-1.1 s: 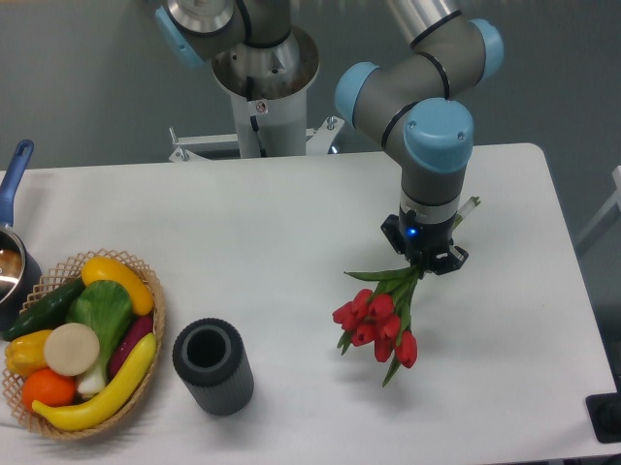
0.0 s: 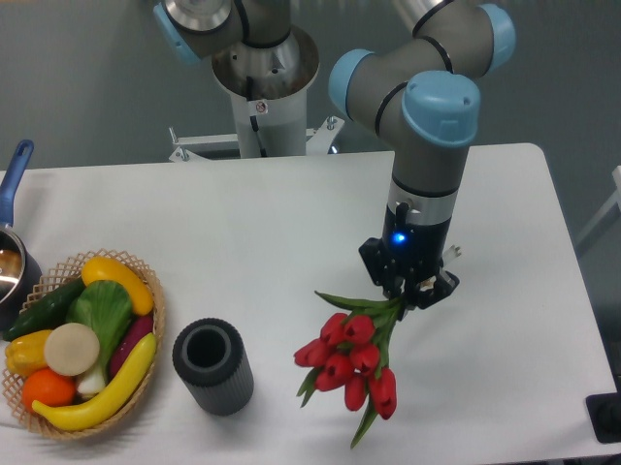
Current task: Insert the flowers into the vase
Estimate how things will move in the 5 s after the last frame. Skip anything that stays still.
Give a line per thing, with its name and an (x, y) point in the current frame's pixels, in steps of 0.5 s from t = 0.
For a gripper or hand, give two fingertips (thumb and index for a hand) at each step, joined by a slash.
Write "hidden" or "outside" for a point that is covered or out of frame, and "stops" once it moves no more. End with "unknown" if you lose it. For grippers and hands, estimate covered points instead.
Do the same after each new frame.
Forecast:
red tulip bouquet: (357, 355) (309, 375) (249, 354) (186, 325) (145, 322) (142, 333) (145, 342) (157, 349) (165, 356) (171, 357) (171, 357)
gripper: (400, 315)/(395, 313) (338, 353)/(333, 350) (282, 349)/(277, 345) (210, 334)/(204, 326) (170, 337)/(163, 327) (166, 355)/(159, 344) (178, 354)/(171, 342) (190, 361)/(182, 348) (200, 367)/(181, 334) (225, 365)/(198, 324) (268, 359)/(229, 308)

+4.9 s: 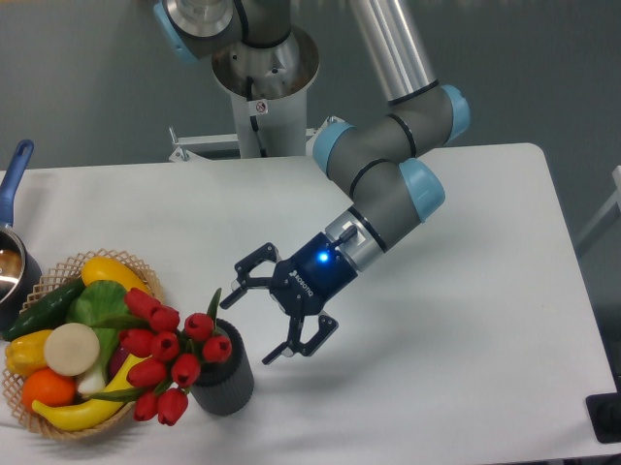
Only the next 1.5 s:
red tulip bouquet: (171, 357) (171, 357) (171, 357) (194, 310)
dark gray ribbed vase: (213, 366) (213, 366) (213, 366) (230, 327)
human hand: outside (181, 441)/(243, 421) (184, 421)/(249, 396) (205, 363)/(267, 343)
gripper: (262, 360)/(224, 308) (287, 352)/(244, 302) (351, 322)/(300, 279) (464, 285)/(404, 264)

